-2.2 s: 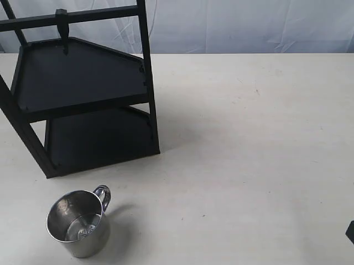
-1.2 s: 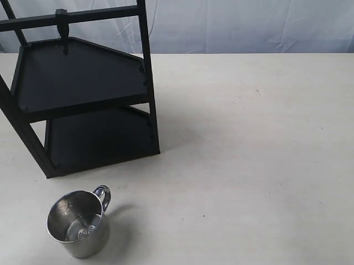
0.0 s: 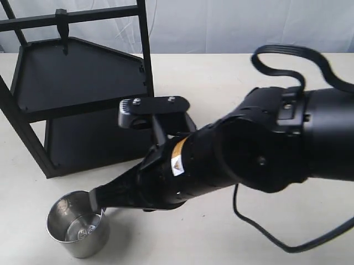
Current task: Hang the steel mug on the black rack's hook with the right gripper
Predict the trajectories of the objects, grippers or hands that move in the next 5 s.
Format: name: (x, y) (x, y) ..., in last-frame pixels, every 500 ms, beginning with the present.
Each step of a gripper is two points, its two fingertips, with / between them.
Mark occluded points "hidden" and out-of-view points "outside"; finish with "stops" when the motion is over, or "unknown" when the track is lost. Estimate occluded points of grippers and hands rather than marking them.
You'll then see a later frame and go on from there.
steel mug: (79, 222) (81, 228) (83, 234) (69, 211) (50, 142) (40, 93) (50, 87) (66, 78) (71, 76) (75, 74) (78, 77)
black rack: (83, 87) (83, 87) (83, 87) (83, 87) (83, 87) (83, 87) (83, 87) (87, 84) (88, 84) (88, 83) (90, 82)
robot's right gripper: (135, 195)/(135, 195) (74, 224)/(117, 205) (87, 226)/(118, 211) (101, 211)/(103, 209) (63, 116)/(65, 114) (57, 70)/(59, 68) (70, 71)/(72, 70) (85, 67)/(86, 66) (84, 79)/(85, 78) (91, 66)/(92, 66) (96, 76)/(96, 76)

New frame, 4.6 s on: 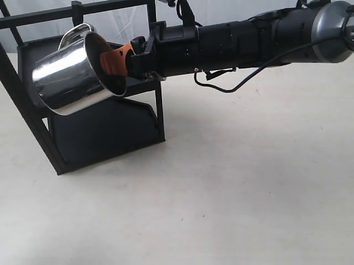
steel mug: (79, 71) (77, 78) (77, 81) (77, 82) (90, 80) (108, 77) (107, 77) stops
robot's right gripper: (96, 65)/(97, 64) (95, 78)/(96, 78) (94, 79)/(95, 79) (95, 91)/(102, 89) (98, 90)/(108, 88) (125, 61)/(134, 58) (199, 63)/(199, 63) (276, 95)/(276, 95) (345, 80)/(345, 80) outside outside

